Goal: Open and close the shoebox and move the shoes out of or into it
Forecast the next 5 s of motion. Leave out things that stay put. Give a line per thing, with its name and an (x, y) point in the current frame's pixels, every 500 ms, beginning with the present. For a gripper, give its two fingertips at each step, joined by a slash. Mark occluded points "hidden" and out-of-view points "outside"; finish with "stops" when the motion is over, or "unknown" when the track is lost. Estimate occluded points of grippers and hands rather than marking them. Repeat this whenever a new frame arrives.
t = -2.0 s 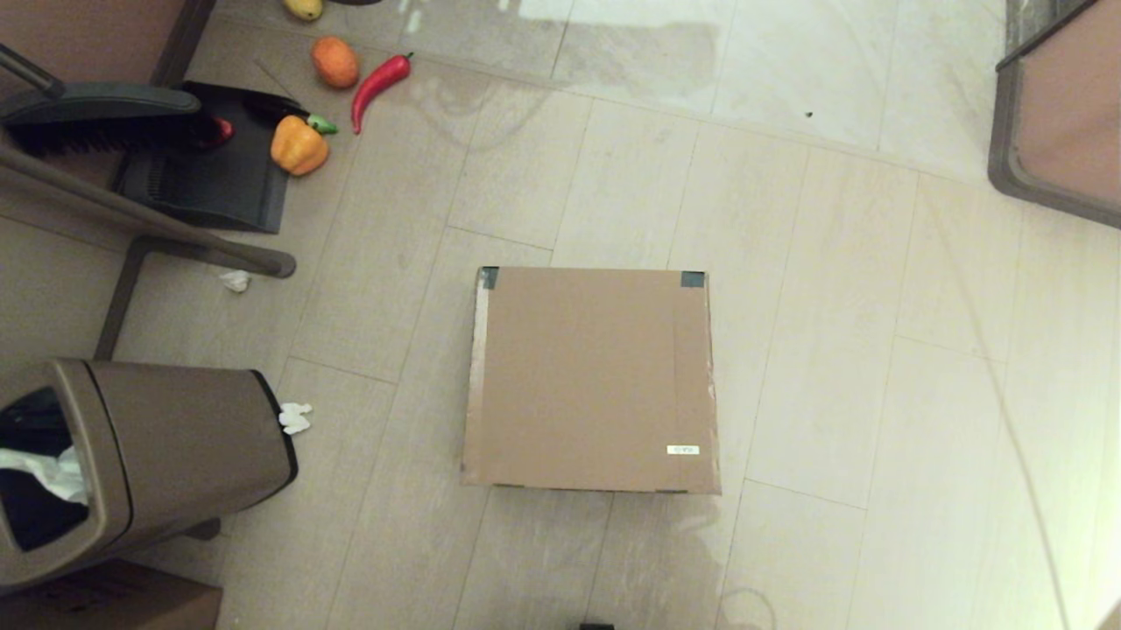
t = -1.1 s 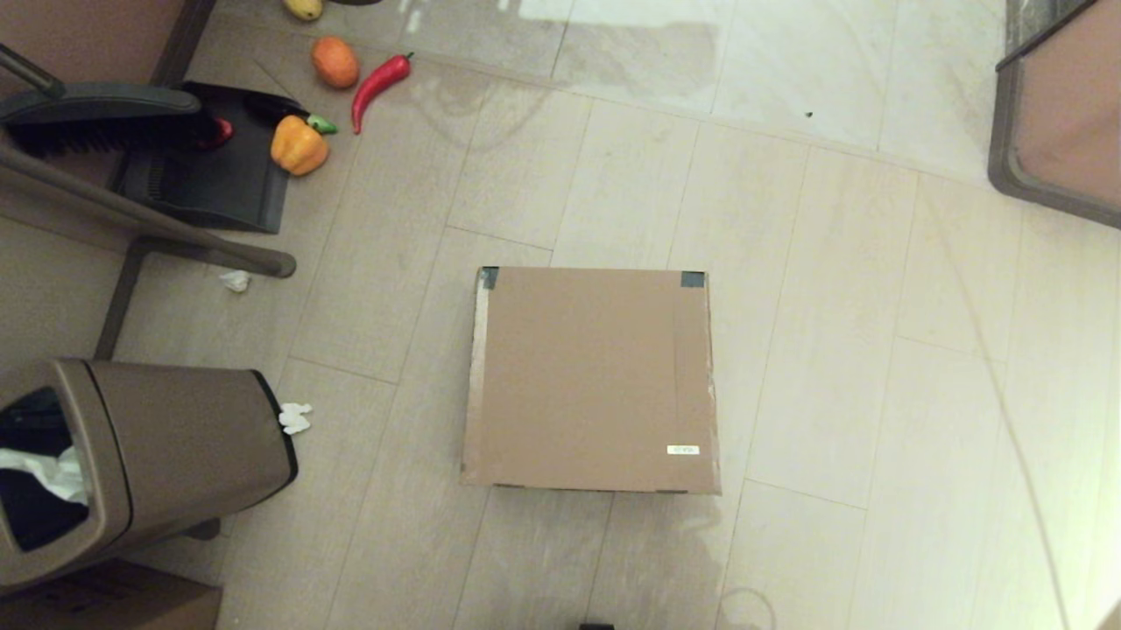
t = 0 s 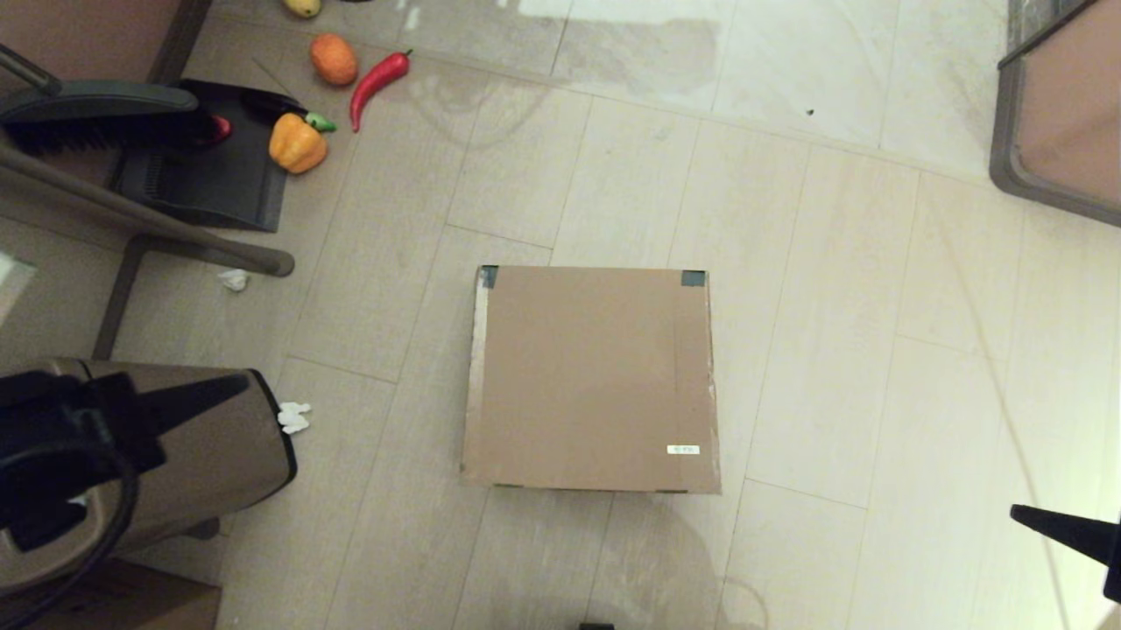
robot's left gripper: (234, 389)/(236, 389) (405, 469)/(407, 469) (438, 436)/(440, 436) (439, 421)/(441, 421) (448, 430)/(449, 430) (456, 432)/(457, 432) (466, 435)/(468, 435) (460, 427)/(462, 427) (452, 401)/(454, 401) (448, 360)/(450, 359) (438, 335)/(440, 334)
robot's right gripper: (1017, 497)/(1020, 498) (866, 455)/(868, 455) (799, 454)/(800, 454) (745, 453)/(746, 453) (722, 450)/(723, 451) (709, 450)/(710, 451) (707, 447)/(708, 448) (711, 419)/(712, 420) (715, 415)/(716, 417) (726, 424)/(726, 426) (740, 406)/(740, 409)

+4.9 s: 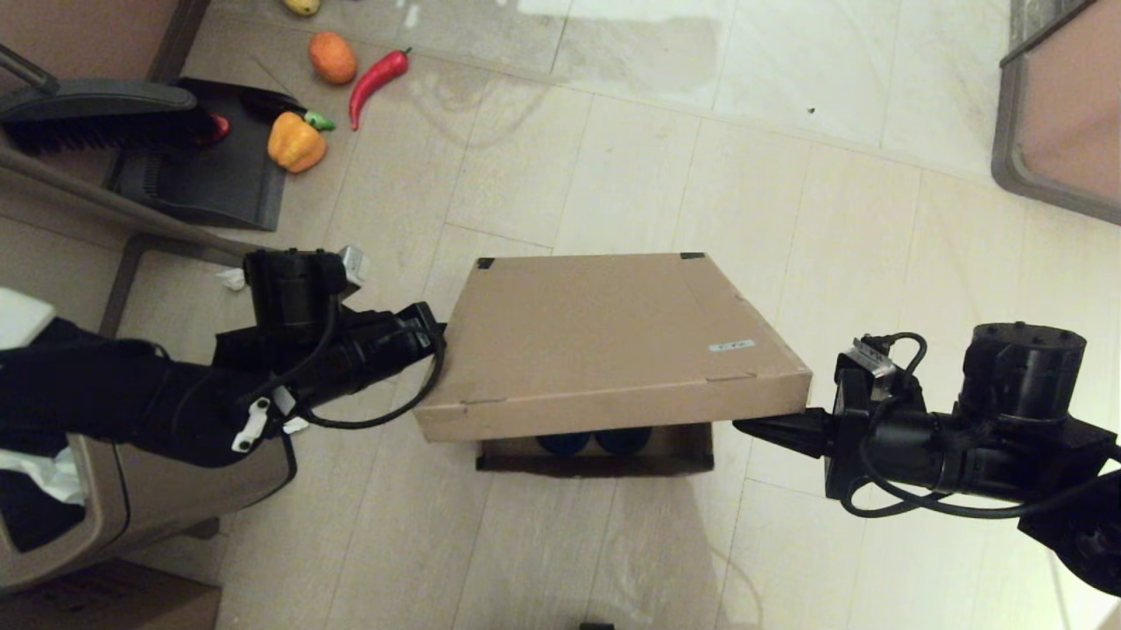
brown cardboard shoebox with hinged lid: (603, 362) (603, 348) (596, 307) (587, 254) (590, 278) stops
robot's left gripper: (442, 338)/(444, 337) (407, 322)/(409, 321) (374, 307)/(376, 306) (352, 290)/(354, 289) (320, 342)/(323, 341) (293, 335)/(296, 334) (306, 342)/(309, 342) (309, 345)/(312, 344) (307, 357)/(310, 357) stops
robot's right gripper: (738, 413)/(738, 415) (745, 329)/(744, 331) (740, 173)/(739, 176) (700, 175)/(701, 176) (658, 350)/(662, 350) (617, 376)/(660, 367) (585, 368)/(640, 357) (578, 360)/(637, 351) (580, 353)/(641, 347) (584, 348)/(633, 341) (606, 344)/(612, 343)

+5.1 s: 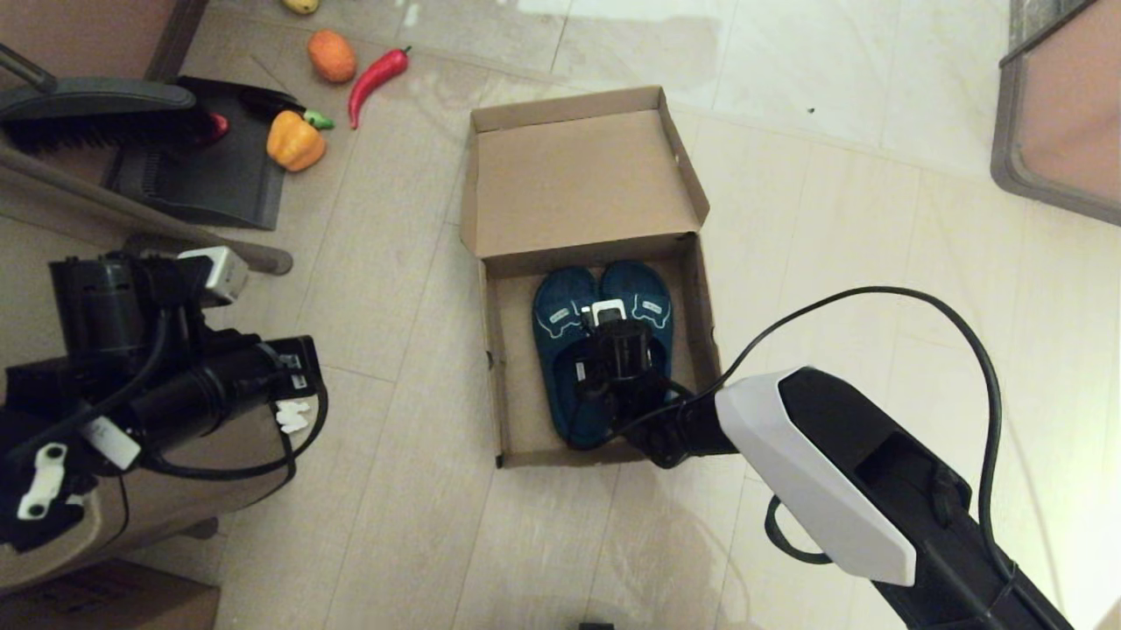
brown cardboard shoebox with hinged lid: (594, 278) (585, 264) stops
blue left-foot slipper: (573, 357) (544, 333) (563, 289) (682, 268) (777, 284) (812, 313) (826, 331) (820, 337) stops
blue right-foot slipper: (638, 348) (618, 326) (648, 283) (777, 267) (869, 291) (893, 328) (899, 348) (889, 354) (882, 360) stops
robot's left gripper: (303, 359)/(306, 358) (297, 368)/(300, 368) (284, 382)/(287, 382) (283, 384)/(286, 383) (285, 391)/(288, 391) (285, 390)/(288, 390) (286, 397)/(289, 397) (294, 406)/(297, 405) (293, 419)/(295, 419) (286, 403)/(289, 402) (273, 425)/(276, 424)
robot's right gripper: (603, 340)/(609, 340) (578, 316)/(585, 315) (587, 274)/(595, 273) (721, 241)/(730, 241) (891, 275)/(900, 277) (902, 321)/(910, 323) (853, 340)/(860, 342) (850, 342)/(856, 344) (842, 346)/(871, 354) (842, 366)/(901, 382) (840, 357)/(907, 385)

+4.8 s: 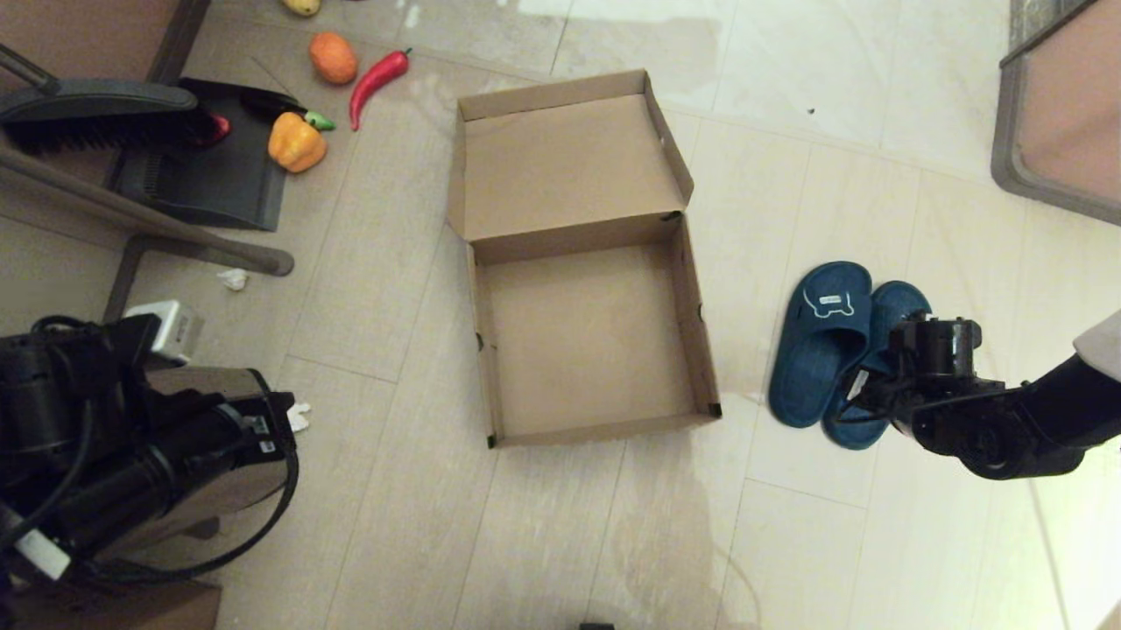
blue left-foot slipper: (818, 343) (818, 343) (818, 343) (818, 343) (818, 343) (818, 343) (830, 345) (849, 350) (824, 318) (695, 283) (632, 297)
blue right-foot slipper: (879, 364) (879, 364) (879, 364) (879, 364) (879, 364) (882, 365) (899, 371) (927, 381) (908, 350) (775, 302) (705, 298)
robot's left gripper: (280, 405)/(284, 404) (255, 447)/(258, 446) (260, 446)/(263, 446) (263, 444)/(267, 444) (262, 444)/(265, 444) (259, 438)/(262, 438) (247, 440)/(250, 440) (239, 439)/(243, 439) (245, 425)/(249, 425) (262, 396)/(265, 395) (270, 381)/(274, 381)
robot's right gripper: (844, 371)/(910, 396) (829, 358)/(895, 387) (849, 344)/(913, 375) (843, 331)/(903, 362) (838, 325)/(893, 352) (851, 334)/(879, 348) (873, 350)/(880, 353) (902, 345)/(911, 350) (865, 308)/(875, 313) (732, 262)/(742, 266) (630, 277)/(639, 279)

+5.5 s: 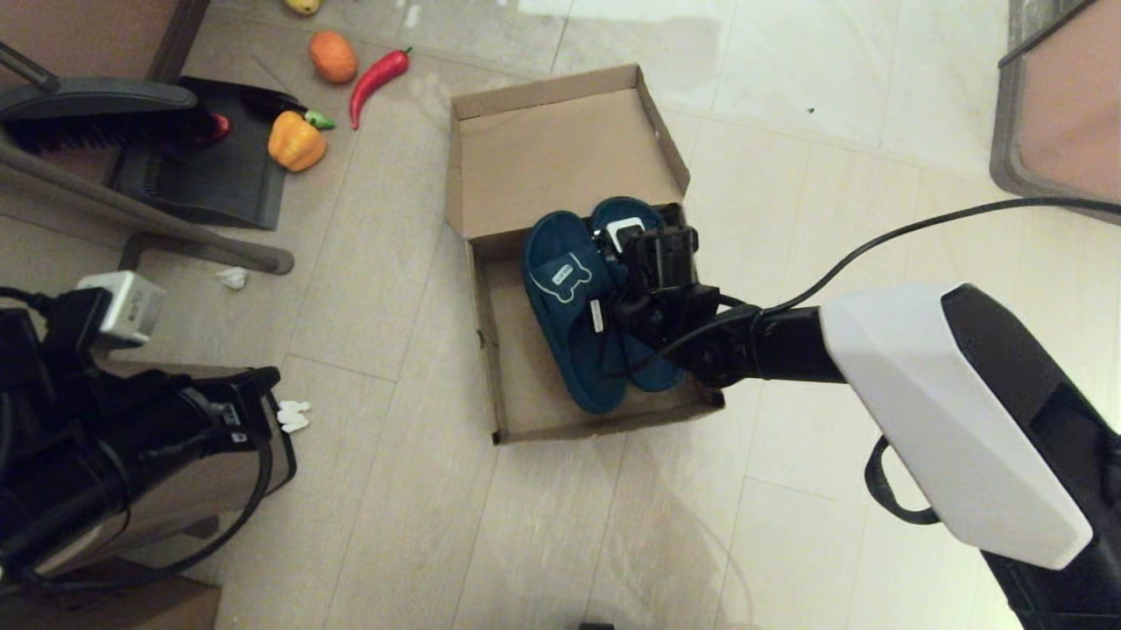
brown cardboard shoebox with hinged lid: (580, 254) (580, 260) (583, 273) stops
blue left-foot slipper: (575, 310) (576, 335) (577, 350) (580, 348) (580, 348) (580, 348) (580, 348) (580, 348) (580, 348) (580, 348) (570, 353)
blue right-foot slipper: (639, 294) (639, 321) (638, 334) (639, 333) (639, 333) (639, 333) (639, 333) (639, 333) (639, 333) (639, 333) (632, 340)
robot's left gripper: (264, 380)/(268, 380) (248, 375)/(251, 375) (236, 380)/(240, 380) (224, 382)/(227, 382) (221, 386)/(225, 386) (228, 415)/(232, 415) (299, 417)/(302, 417) (376, 343)/(378, 342) (411, 298)/(413, 298) (423, 282)/(425, 281) (447, 311)/(449, 311)
robot's right gripper: (603, 287)/(612, 285) (604, 313)/(611, 311) (604, 326)/(614, 324) (587, 330)/(629, 321) (584, 366)/(640, 352) (577, 376)/(643, 361) (613, 357)/(678, 357) (759, 321)/(761, 322) (770, 302)/(772, 304) (739, 283)/(740, 284) (705, 335)/(707, 337)

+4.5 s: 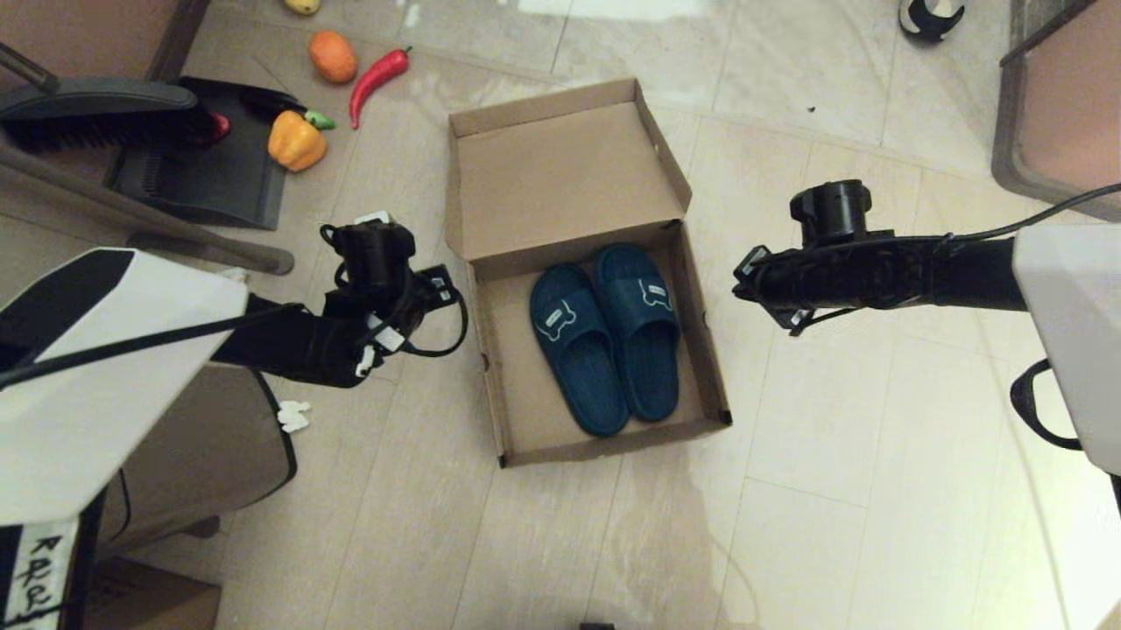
brown cardboard shoebox with hinged lid: (583, 273) (576, 277) (571, 280) (571, 280) (571, 280) (572, 291) (574, 300) stops
blue left-foot slipper: (580, 348) (569, 354) (562, 357) (562, 357) (562, 357) (562, 367) (564, 375) stops
blue right-foot slipper: (639, 333) (632, 340) (627, 345) (627, 345) (627, 345) (627, 355) (628, 365) (631, 366) (631, 366) (631, 366) (626, 374)
robot's left gripper: (425, 284)/(427, 283) (448, 314)/(450, 314) (434, 347)/(437, 346) (431, 312)/(434, 311) (448, 291)/(450, 291) (457, 312)/(459, 312) (442, 357)/(444, 357) (406, 370)/(409, 370) (402, 290)/(404, 289) (428, 277)/(430, 277) (456, 282)/(457, 281)
robot's right gripper: (735, 285)/(737, 287) (704, 338)/(706, 339) (711, 374)/(712, 376) (737, 315)/(739, 317) (711, 282)/(712, 284) (689, 315)/(690, 316) (681, 375)/(682, 377) (751, 365)/(752, 367) (755, 289)/(756, 290) (726, 281)/(727, 283) (698, 289)/(699, 291)

